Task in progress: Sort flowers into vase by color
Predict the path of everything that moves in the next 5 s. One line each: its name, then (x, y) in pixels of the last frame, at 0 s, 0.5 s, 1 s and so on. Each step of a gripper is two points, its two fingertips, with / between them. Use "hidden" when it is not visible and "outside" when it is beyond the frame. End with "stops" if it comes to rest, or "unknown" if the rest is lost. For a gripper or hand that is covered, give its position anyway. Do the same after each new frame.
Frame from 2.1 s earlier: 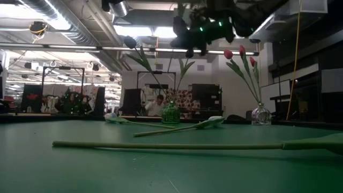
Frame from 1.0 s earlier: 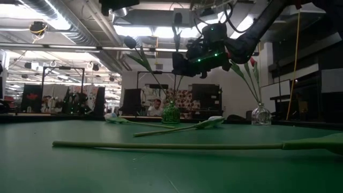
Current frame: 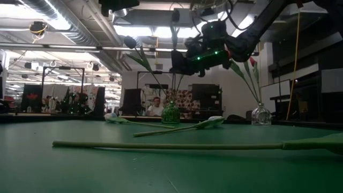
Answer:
black tulip: (175, 50) (175, 51) (175, 52) (174, 57) (174, 61) (175, 71) (176, 73) (182, 74) (187, 75) stops
robot's left gripper: (140, 2)/outside (140, 2)/outside (140, 2)/outside (140, 2)/outside (140, 2)/outside (140, 2)/outside (140, 2)/outside (140, 2)/outside (140, 3)/outside (140, 6)/outside (139, 8)/(143, 2)
robot's right gripper: (172, 70)/(172, 70) (173, 71)/(173, 71) (173, 71)/(173, 71) (172, 76)/(172, 76) (172, 79)/(172, 79) (171, 91)/(172, 91) (171, 92)/(174, 93) (168, 90)/(176, 93) (165, 84)/(173, 87) (166, 79)/(173, 81) (172, 80)/(179, 80)

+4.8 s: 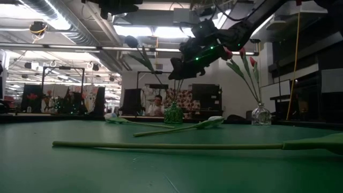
white and blue tulip: (133, 122) (133, 122) (133, 122) (133, 122) (133, 122) (133, 122) (133, 122) (129, 121) (126, 121) (143, 107) (159, 92)
robot's left gripper: (139, 8)/(143, 2) (139, 8)/(143, 2) (139, 8)/(143, 2) (135, 39)/(138, 34) (143, 89)/(141, 90) (136, 109)/(133, 110) (133, 121)/(130, 124) (126, 124)/(124, 125) (131, 120)/(131, 120) (148, 105)/(148, 105) (159, 92)/(159, 92)
robot's right gripper: (170, 78)/(177, 78) (175, 84)/(181, 83) (184, 94)/(190, 93) (201, 79)/(205, 79) (221, 52)/(224, 54) (229, 41)/(231, 44) (231, 43)/(233, 46) (231, 42)/(232, 46) (228, 39)/(230, 44) (224, 32)/(225, 40) (199, 41)/(198, 50)

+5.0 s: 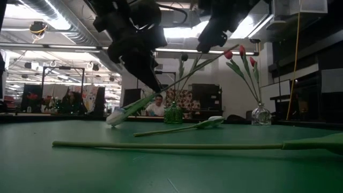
white and blue tulip: (159, 92) (175, 114) (185, 127) (185, 126) (184, 126) (184, 126) (182, 123) (181, 42) hidden hidden hidden
robot's left gripper: (159, 92)/(159, 92) (164, 89)/(163, 88) (147, 83)/(145, 78) (134, 35)/(135, 28) (130, 36)/(130, 28) (129, 37)/(130, 29) (129, 37)/(129, 30) (126, 22)/(126, 12) (126, 6)/outside stops
robot's right gripper: (199, 41)/(198, 50) (195, 50)/(194, 60) (183, 75)/(184, 83) (171, 102)/(175, 106) (171, 118)/(176, 119) (174, 130)/(178, 130) (176, 125)/(176, 125) (178, 47)/(178, 47) outside outside outside

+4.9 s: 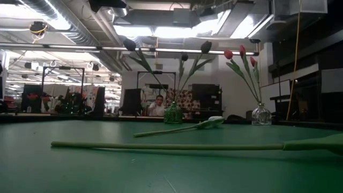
robot's left gripper: (126, 6)/outside (126, 6)/outside (126, 8)/outside (128, 16)/(132, 5) stops

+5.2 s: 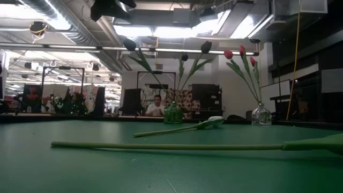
white tulip: (188, 127) (188, 127) (188, 127) (188, 127) (188, 127) (188, 127) (188, 127) (188, 127) (184, 127) (186, 108) (182, 53)
robot's left gripper: (131, 19)/(135, 7) (140, 22)/(143, 9) (140, 24)/(142, 11) (138, 22)/(141, 10) (140, 30)/(145, 20) (163, 67)/(173, 63) (188, 91)/(200, 88) (191, 118)/(203, 118) (189, 133)/(193, 133) (196, 111)/(196, 111) (204, 23)/(204, 23)

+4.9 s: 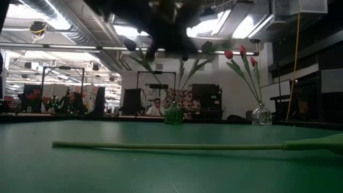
robot's left gripper: (200, 53)/(200, 53) outside outside outside outside outside outside outside outside outside outside

